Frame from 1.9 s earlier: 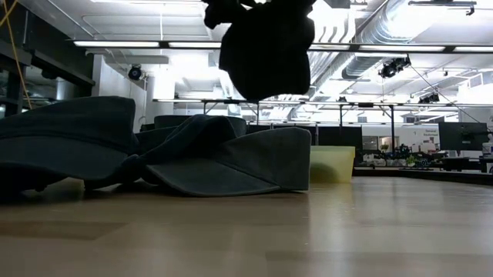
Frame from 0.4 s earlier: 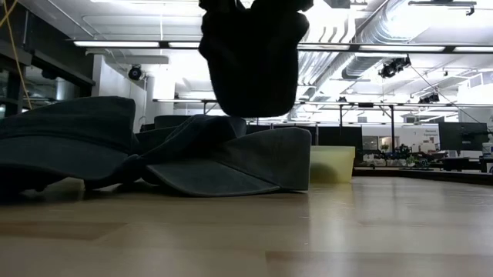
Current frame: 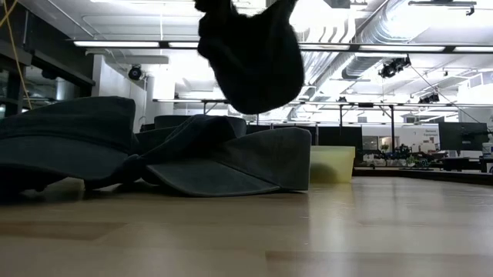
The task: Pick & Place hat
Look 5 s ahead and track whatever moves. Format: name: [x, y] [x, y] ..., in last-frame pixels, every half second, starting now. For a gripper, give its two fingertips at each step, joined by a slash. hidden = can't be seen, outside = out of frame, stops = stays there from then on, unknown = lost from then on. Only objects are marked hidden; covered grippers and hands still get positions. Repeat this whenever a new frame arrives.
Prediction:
black visor hat: [253, 55] [222, 81] [210, 97] [213, 111] [212, 124] [210, 136] [207, 140] [205, 143] [204, 145] hidden hidden
robot's left gripper: [240, 27]/[240, 27] [220, 45]/[220, 45] [212, 67]/[212, 67] [217, 82]/[217, 82] [210, 104]/[210, 104] [207, 121]/[207, 121] [205, 129]/[205, 129] [202, 135]/[202, 136] [201, 119]/[199, 123] [204, 99]/[201, 102] [198, 90]/[196, 83]

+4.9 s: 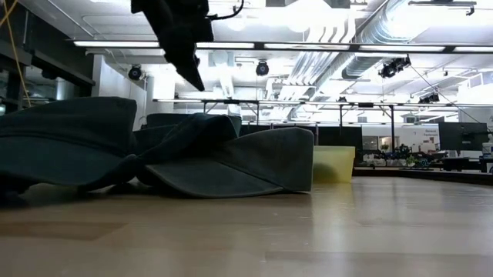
gray visor hat: [239, 164] [239, 164] [239, 164] [239, 164] [239, 164] [239, 164] [239, 164] [239, 164] [241, 163] [253, 155] [285, 126]
dark green visor hat: [60, 148] [60, 148] [60, 148] [60, 148] [60, 148] [60, 148] [60, 148] [60, 148] [60, 148] [66, 148] [88, 151]
navy blue visor hat: [166, 151] [166, 151] [166, 151] [166, 151] [166, 151] [166, 151] [166, 151] [166, 151] [168, 151] [175, 148] [201, 155]
robot's left gripper: [200, 89]/[198, 84] [196, 83]/[194, 70] [202, 74]/[200, 58] stops
robot's right gripper: outside [290, 39]/[307, 50] [313, 68]/[333, 81] [320, 93]/[338, 117] [314, 114]/[332, 142] [290, 116]/[308, 149] [276, 123]/[294, 158] [265, 130]/[280, 157] [273, 143]/[274, 145] [276, 130]/[277, 131] [328, 96]/[328, 97]

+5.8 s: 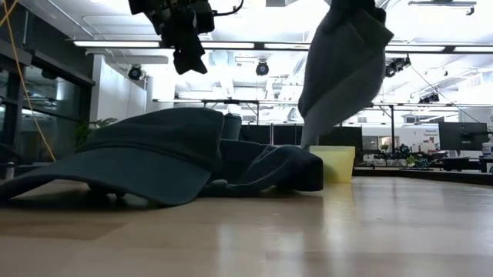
gray visor hat: [344, 71] [333, 38] [308, 10] [285, 3] [279, 2] [275, 2] [270, 1] [276, 1] [288, 1] [300, 1] [298, 5]
robot's left gripper: [203, 71]/[201, 53] [229, 33]/[222, 8] [235, 33]/[226, 6] [256, 16]/outside [264, 26]/outside [265, 11]/outside outside outside outside outside outside
robot's right gripper: [327, 32]/[327, 32] outside outside outside outside outside outside outside outside outside outside

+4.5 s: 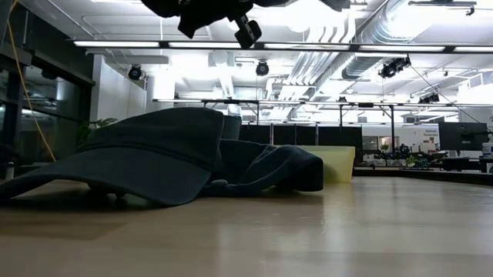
gray visor hat: [300, 1] [298, 5] [296, 10] [290, 10] [287, 8] [288, 11] [288, 14] [291, 19] [296, 24] [304, 33] [317, 51]
robot's left gripper: outside outside outside outside outside outside outside outside outside [278, 15]/outside [276, 25]/[275, 1]
robot's right gripper: outside outside outside outside outside outside outside outside outside outside [337, 0]/[337, 0]

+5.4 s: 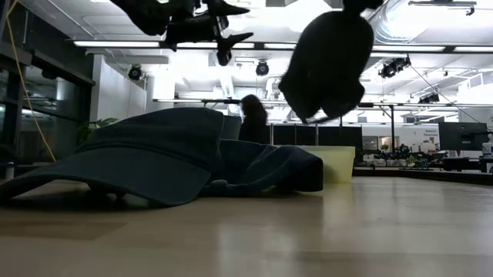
gray visor hat: [327, 66] [307, 98] [301, 122] [310, 136] [314, 143] [313, 146] [314, 150] [313, 153] stops
yellow plastic container: [313, 164] [313, 164] [313, 164] [321, 164] stops
robot's left gripper: [252, 32]/[248, 11] [246, 9]/outside outside outside outside outside outside outside outside outside outside
robot's right gripper: [342, 30]/[342, 30] [317, 64]/[317, 64] [312, 96]/[312, 96] [323, 120]/[323, 120] [322, 132]/[322, 132] [322, 139]/[321, 136] [328, 133]/[326, 131] [317, 112]/[321, 115] [317, 114]/[317, 114] [316, 134]/[316, 134] [320, 156]/[320, 156]

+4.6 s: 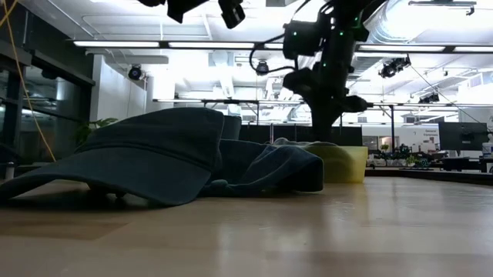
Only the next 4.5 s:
robot's left gripper: outside outside outside [190, 25]/outside [155, 49]/[152, 15] [131, 90]/[135, 60] [134, 90]/[139, 59] stops
robot's right gripper: [317, 139]/[317, 139] [319, 155]/[319, 155] [313, 130]/[313, 130] [302, 86]/[302, 86] [328, 67]/[328, 67] [341, 58]/[341, 58] [314, 64]/[314, 67] [250, 79]/[256, 106] [215, 89]/[224, 115] [217, 94]/[225, 121]

